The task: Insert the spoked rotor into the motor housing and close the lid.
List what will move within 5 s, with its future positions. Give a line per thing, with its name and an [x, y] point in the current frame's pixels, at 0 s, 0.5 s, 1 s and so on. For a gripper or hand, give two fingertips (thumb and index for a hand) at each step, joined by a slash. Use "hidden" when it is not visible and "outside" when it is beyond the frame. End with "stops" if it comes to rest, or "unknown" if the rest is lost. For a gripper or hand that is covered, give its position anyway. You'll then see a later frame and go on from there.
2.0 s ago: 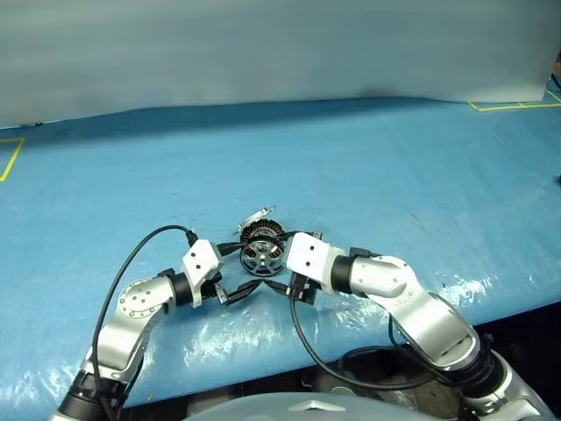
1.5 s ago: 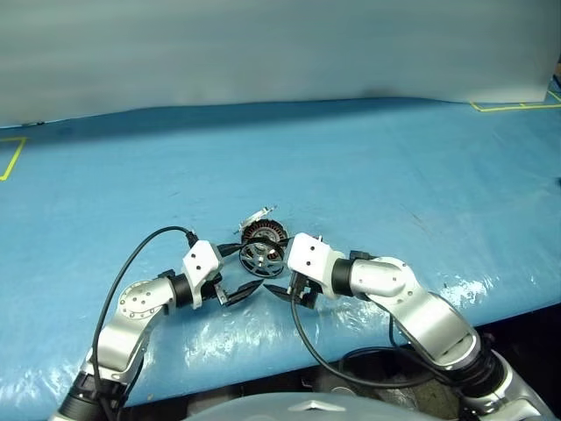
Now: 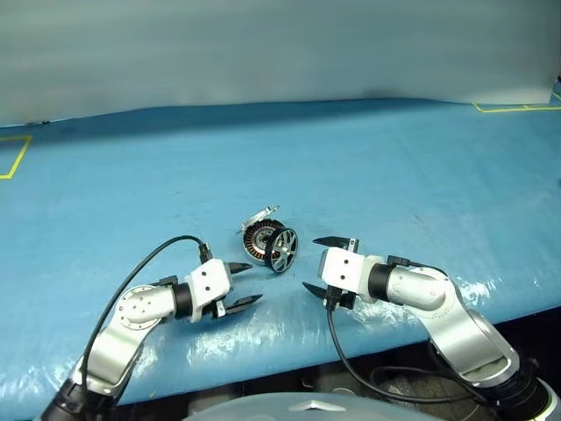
spoked rotor: [280, 250] [281, 251] [280, 252] [280, 253] [279, 252] [278, 251] [276, 251] [278, 248] [281, 247] [274, 237] [270, 235]
left gripper: [253, 266]/[263, 295] [262, 261]/[272, 288] [262, 263]/[273, 290] [262, 262]/[273, 290] [260, 265]/[271, 292] [256, 270]/[266, 297] [252, 272]/[263, 299] [252, 272]/[262, 298] [253, 268]/[263, 294] [248, 257]/[260, 280] [244, 255]/[257, 278]
right gripper: [312, 241]/[302, 282] [285, 247]/[272, 291] [292, 243]/[275, 281] [294, 243]/[275, 278] [290, 241]/[271, 275] [286, 242]/[269, 271] [286, 247]/[274, 262] [286, 248]/[276, 258] [289, 247]/[280, 258] [282, 240]/[273, 249] [278, 236]/[269, 246]

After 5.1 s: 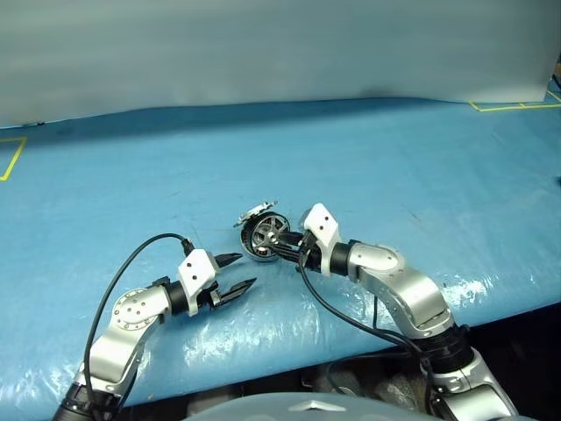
round silver lid: [256, 212] [265, 217] [262, 218] [246, 211] [247, 212] [248, 212] [250, 215] [251, 215] [254, 218] [262, 232] [265, 238]
left gripper: [243, 255]/[257, 278] [246, 254]/[260, 277] [246, 255]/[261, 279] [233, 257]/[247, 279] [232, 247]/[248, 268] [218, 217]/[237, 235] [202, 167]/[225, 177] [228, 174]/[243, 181] [261, 190]/[265, 194] [277, 222]/[278, 225] [275, 238]/[275, 242]
right gripper: [277, 236]/[268, 246] [280, 235]/[274, 247] [275, 237]/[265, 253] [278, 217]/[266, 240] [266, 230]/[260, 240] [256, 229]/[252, 234] [259, 230]/[257, 234] [278, 231]/[275, 234] [299, 235]/[296, 238] [309, 232]/[307, 235] [312, 229]/[310, 232]

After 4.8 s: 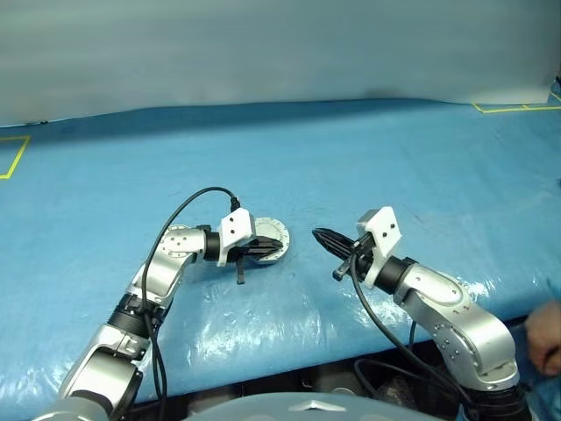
round silver lid: [266, 239] [264, 237] [258, 220] [252, 199] [257, 213] [261, 225] [265, 236] [264, 235] [262, 235] stops
left gripper: [282, 243]/[282, 246] [263, 231]/[264, 235] [257, 227]/[258, 231] [253, 225]/[254, 229] [256, 226]/[257, 230] [262, 239]/[263, 242] [268, 251]/[268, 254] [257, 251]/[257, 254] [239, 251]/[240, 254] [228, 257]/[230, 260] [228, 251]/[230, 254]
right gripper: [314, 229]/[312, 232] [309, 230]/[307, 233] [306, 230]/[305, 233] [305, 229]/[303, 232] [305, 232]/[303, 234] [305, 234]/[304, 237] [306, 237]/[304, 239] [293, 227]/[284, 239] [278, 217]/[262, 242] [266, 217]/[250, 246] [261, 219]/[245, 245]
human hand: [545, 369]/[536, 362] [322, 260]/[303, 241] [259, 205]/[247, 201] [236, 163]/[234, 182] outside outside outside outside outside outside outside

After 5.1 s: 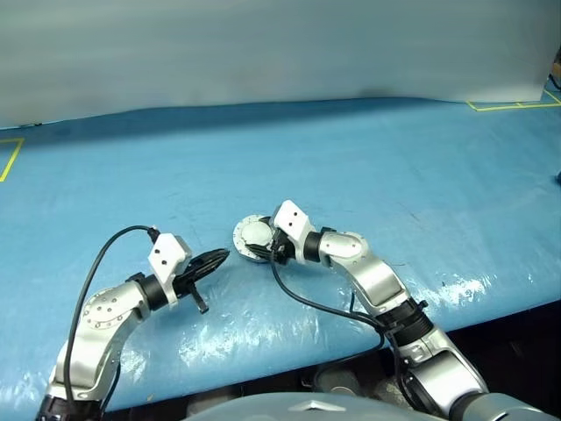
motor housing with copper coils: [259, 240] [262, 242] [260, 243] [259, 240] [260, 241] [261, 242] [267, 251] [271, 260] [274, 260] [282, 261] [277, 259]
round silver lid: [258, 236] [269, 236] [260, 237] [259, 235] [260, 235] [261, 237] [267, 246] [271, 255] [274, 255] [282, 256] [277, 254]
left gripper: [228, 250]/[230, 253] [234, 249]/[236, 252] [233, 248]/[235, 251] [232, 248]/[233, 250] [231, 246]/[233, 249] [233, 244]/[235, 246] [234, 242]/[236, 245] [239, 240]/[241, 243] [242, 242]/[244, 244] stops
right gripper: [259, 219]/[245, 245] [272, 219]/[258, 244] [263, 220]/[248, 245] [263, 219]/[248, 243] [263, 220]/[248, 244] [265, 222]/[247, 245] [271, 230]/[255, 254] [273, 238]/[258, 264] [276, 238]/[261, 263] [286, 238]/[270, 264] [281, 237]/[265, 261]

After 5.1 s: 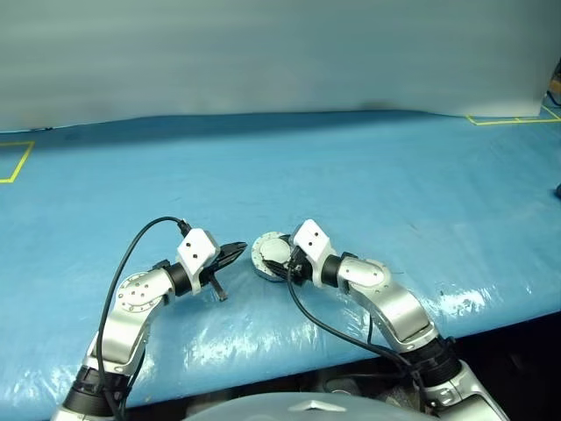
motor housing with copper coils: [275, 259] [263, 245] [269, 247] [271, 248] [274, 249] [275, 249] [274, 249] [271, 249] [269, 247] [265, 245] [258, 234]
round silver lid: [275, 253] [263, 239] [269, 242] [271, 243] [275, 244] [275, 245] [273, 244] [271, 244] [268, 243] [264, 241] [257, 231]
left gripper: [245, 243]/[247, 246] [246, 239]/[248, 242] [249, 237]/[251, 240] [258, 230]/[259, 233] [261, 230]/[263, 232] [262, 229]/[263, 232] [260, 229]/[261, 232] [257, 229]/[259, 232] [255, 229]/[256, 231] [250, 226]/[252, 228] [235, 217]/[237, 220]
right gripper: [279, 237]/[263, 261] [268, 225]/[249, 245] [274, 226]/[256, 249] [276, 228]/[257, 252] [288, 232]/[266, 259] [312, 242]/[295, 246] [295, 246]/[291, 242] [285, 254]/[281, 247] [285, 252]/[281, 245] [283, 249]/[279, 242] [276, 239]/[273, 231]

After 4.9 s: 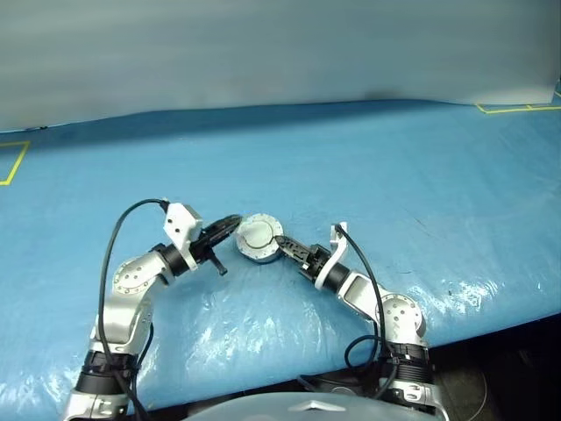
motor housing with copper coils: [260, 239] [250, 214] [233, 206] [231, 208] [235, 210] [238, 210] [241, 212] [237, 206] [205, 204] [178, 214] [170, 219]
round silver lid: [259, 236] [249, 211] [232, 202] [230, 203] [234, 207] [237, 207] [240, 209] [236, 204] [205, 201] [177, 210] [168, 214]
left gripper: [240, 216]/[242, 218] [217, 224]/[217, 229] [220, 215]/[220, 226] [238, 187]/[237, 202] [239, 192]/[238, 205] [241, 193]/[241, 206] [243, 195]/[242, 209] [237, 186]/[236, 200] [203, 182]/[204, 195] [178, 190]/[180, 205] [122, 201]/[123, 220]
right gripper: [278, 244]/[274, 236] [271, 222]/[267, 212] [259, 215]/[253, 203] [256, 216]/[251, 205] [259, 218]/[253, 208] [261, 216]/[255, 205] [261, 214]/[255, 203] [255, 215]/[249, 204] [260, 214]/[254, 204] [259, 218]/[253, 209] [256, 223]/[250, 215]

